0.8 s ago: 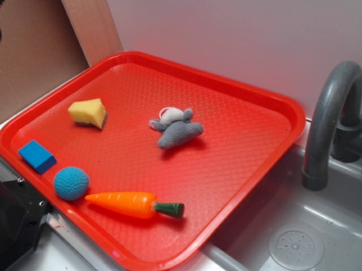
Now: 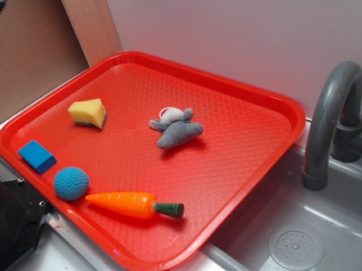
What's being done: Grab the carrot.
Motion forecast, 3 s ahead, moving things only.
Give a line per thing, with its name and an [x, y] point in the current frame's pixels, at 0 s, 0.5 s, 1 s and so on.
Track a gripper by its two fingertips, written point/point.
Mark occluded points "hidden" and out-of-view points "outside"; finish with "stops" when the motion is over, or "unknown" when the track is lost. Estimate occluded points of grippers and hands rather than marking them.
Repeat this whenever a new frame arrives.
robot's right gripper: outside [42, 14]/[8, 40] [92, 84]/[41, 114] [137, 155]/[89, 186] [139, 192]/[107, 233] [140, 198]/[111, 237] [144, 197]/[125, 225]

